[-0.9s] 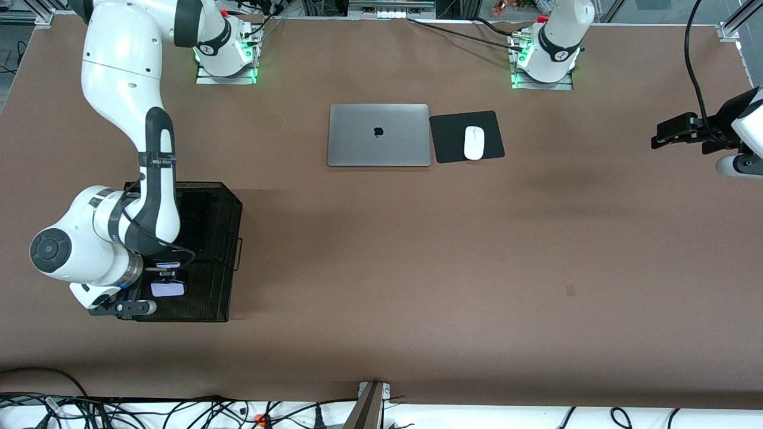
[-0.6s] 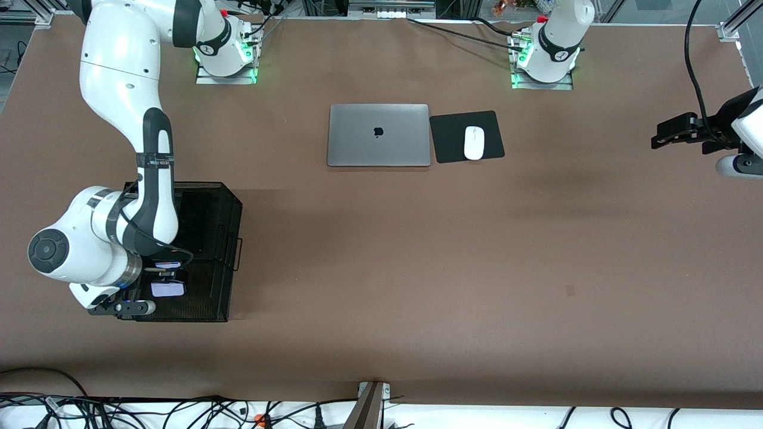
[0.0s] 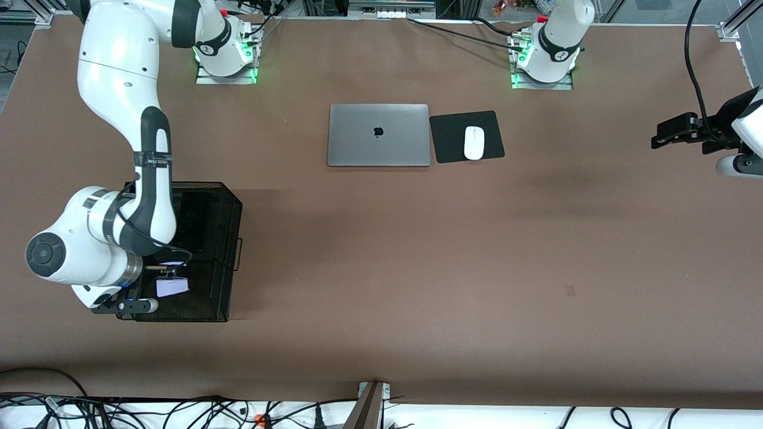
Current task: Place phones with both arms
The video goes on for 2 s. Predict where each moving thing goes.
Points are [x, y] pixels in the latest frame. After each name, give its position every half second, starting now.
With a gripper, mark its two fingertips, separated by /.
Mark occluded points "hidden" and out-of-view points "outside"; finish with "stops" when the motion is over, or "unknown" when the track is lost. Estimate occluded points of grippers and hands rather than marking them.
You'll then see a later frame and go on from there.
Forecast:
robot's right gripper: [155, 276]/[188, 275] [122, 251]/[157, 249] [106, 202]/[145, 201] [94, 193]/[135, 193] [90, 193]/[131, 195]

